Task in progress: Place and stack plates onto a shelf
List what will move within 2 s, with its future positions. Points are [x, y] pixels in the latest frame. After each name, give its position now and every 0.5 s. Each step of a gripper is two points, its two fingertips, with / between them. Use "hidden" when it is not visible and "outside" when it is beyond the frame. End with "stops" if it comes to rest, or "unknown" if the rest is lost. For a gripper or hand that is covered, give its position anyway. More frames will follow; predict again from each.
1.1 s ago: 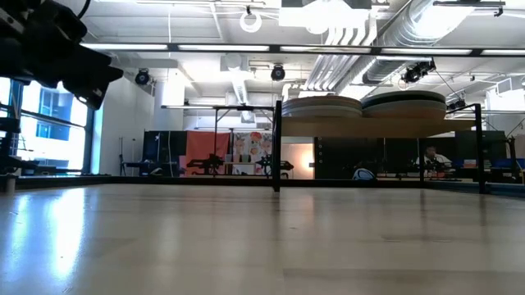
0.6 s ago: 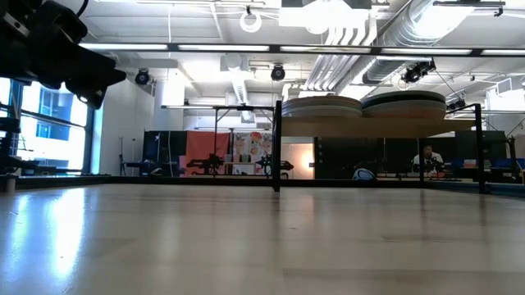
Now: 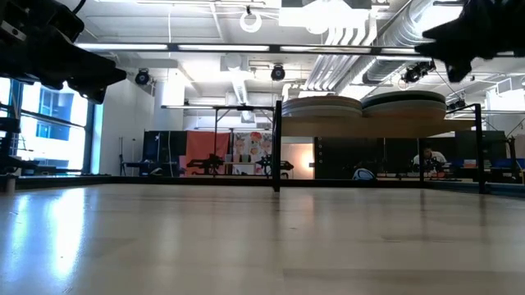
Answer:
robot's right gripper: [423, 33]/[416, 44] [414, 73]/[408, 84] stops

